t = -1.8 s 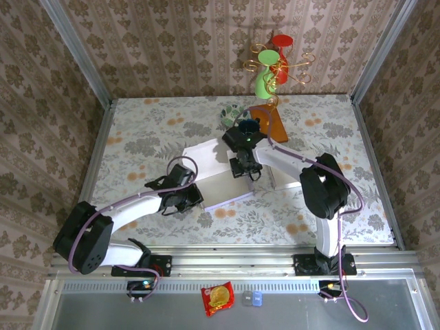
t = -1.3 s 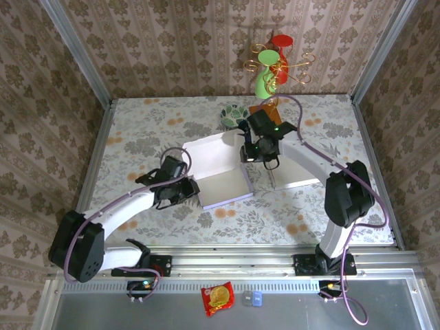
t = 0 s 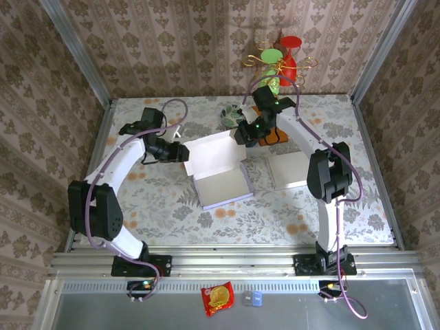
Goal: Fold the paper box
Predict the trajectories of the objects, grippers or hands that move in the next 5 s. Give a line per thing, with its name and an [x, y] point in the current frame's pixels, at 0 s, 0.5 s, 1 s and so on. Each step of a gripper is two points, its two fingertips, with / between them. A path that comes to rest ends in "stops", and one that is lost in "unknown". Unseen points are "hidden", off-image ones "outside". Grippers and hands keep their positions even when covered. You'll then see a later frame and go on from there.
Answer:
lavender paper box: [219, 169] [217, 169] [217, 167] [217, 168] [217, 168] [217, 168] [215, 168] [214, 170] [211, 164] [208, 158] [206, 158]
robot's left gripper: [183, 159]/[188, 159] [186, 160]/[188, 160] [172, 155]/[180, 155] [173, 154]/[182, 155] [179, 147]/[188, 149] [187, 144]/[191, 145] [187, 146]/[189, 146] [188, 147]/[188, 147] [181, 148]/[181, 148] [178, 137]/[178, 137] [179, 140]/[180, 140]
robot's right gripper: [238, 141]/[246, 139] [239, 142]/[243, 141] [243, 146]/[244, 146] [246, 150]/[246, 149] [245, 149]/[245, 149] [245, 149]/[245, 149] [244, 149]/[244, 149] [242, 149]/[243, 149] [234, 142]/[234, 142] [228, 137]/[229, 137] [228, 139]/[229, 139]

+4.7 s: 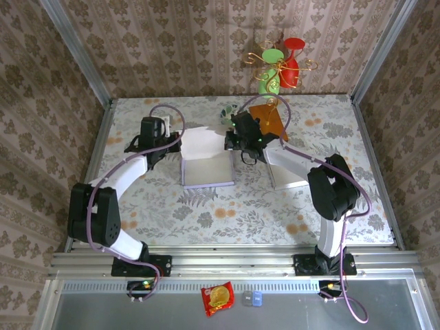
lavender paper box: [206, 158] [206, 158] [209, 164] [211, 171] [214, 175] [215, 175] [216, 174] [216, 172] [216, 174] [215, 178] [215, 181]
robot's left gripper: [179, 139]/[179, 139] [179, 142]/[180, 142] [181, 152]/[181, 152] [184, 161]/[184, 161] [188, 163]/[188, 163] [189, 164]/[189, 164] [189, 164]/[190, 164] [189, 164]/[190, 164] [185, 169]/[193, 169] [170, 173]/[177, 169] [175, 179]/[179, 173]
robot's right gripper: [228, 138]/[229, 138] [228, 141]/[229, 141] [230, 147]/[230, 147] [228, 158]/[237, 158] [234, 163]/[247, 169] [229, 158]/[232, 172] [226, 154]/[226, 162] [228, 154]/[228, 155] [227, 154]/[227, 154] [228, 159]/[228, 160] [231, 175]/[231, 175]

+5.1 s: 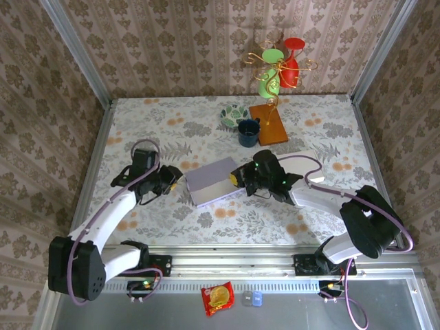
lavender paper box: [214, 181] [214, 183] [214, 183] [214, 182] [215, 183] [220, 183] [222, 185] stops
robot's left gripper: [176, 182]/[181, 176] [183, 189]/[188, 182] [185, 192]/[190, 185] [187, 191]/[191, 186] [188, 191]/[192, 187] [194, 188]/[197, 186] [195, 187]/[198, 185] [197, 185]/[199, 184] stops
robot's right gripper: [230, 176]/[230, 176] [229, 178]/[229, 179] [230, 181]/[230, 181] [231, 183]/[231, 183] [233, 189]/[233, 189] [241, 184]/[248, 193] [244, 169]/[254, 173] [241, 176]/[249, 178] [243, 177]/[245, 178] [245, 181]/[247, 181] [249, 171]/[256, 175]

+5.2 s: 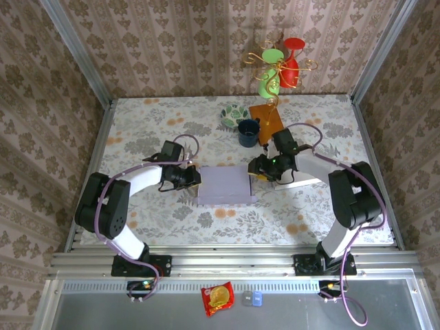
lavender paper box: [225, 185] [226, 185] [225, 183] [222, 181] [220, 180] [220, 177] [222, 181] [228, 185] [233, 189] stops
robot's left gripper: [199, 183]/[201, 182] [201, 182]/[202, 182] [199, 182]/[199, 182] [195, 182]/[195, 182] [195, 182]/[196, 182] [192, 175]/[197, 173] [200, 151]/[207, 158] [212, 183]/[214, 199] [210, 186]/[212, 202] [213, 188]/[215, 199] [214, 188]/[217, 197]
robot's right gripper: [248, 172]/[257, 176] [244, 178]/[253, 184] [240, 176]/[250, 183] [238, 174]/[248, 181] [229, 167]/[235, 173] [227, 167]/[231, 172] [236, 171]/[239, 178] [243, 180]/[245, 188] [244, 186]/[246, 194] [249, 184]/[252, 200] [265, 161]/[267, 180]

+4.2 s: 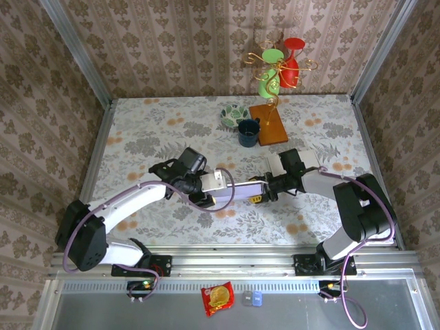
robot's right gripper: [246, 188]/[249, 199] [252, 177]/[255, 194] [273, 159]/[276, 175] [255, 173]/[261, 183] [250, 175]/[254, 182] [249, 175]/[252, 180] [250, 174]/[254, 180] [273, 157]/[279, 160] [260, 169]/[268, 166] [257, 174]/[264, 171] [259, 172]/[263, 170]

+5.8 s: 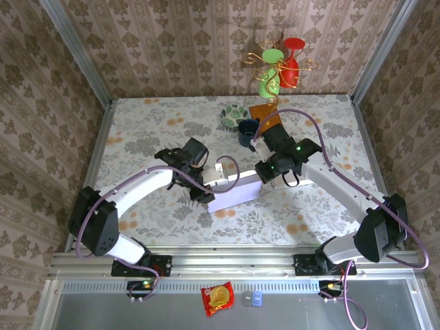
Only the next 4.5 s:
robot's left gripper: [211, 192]/[213, 198] [213, 191]/[214, 197] [213, 190]/[215, 196] [213, 190]/[215, 195] [212, 184]/[216, 192] [207, 178]/[215, 186] [201, 172]/[205, 175] stops

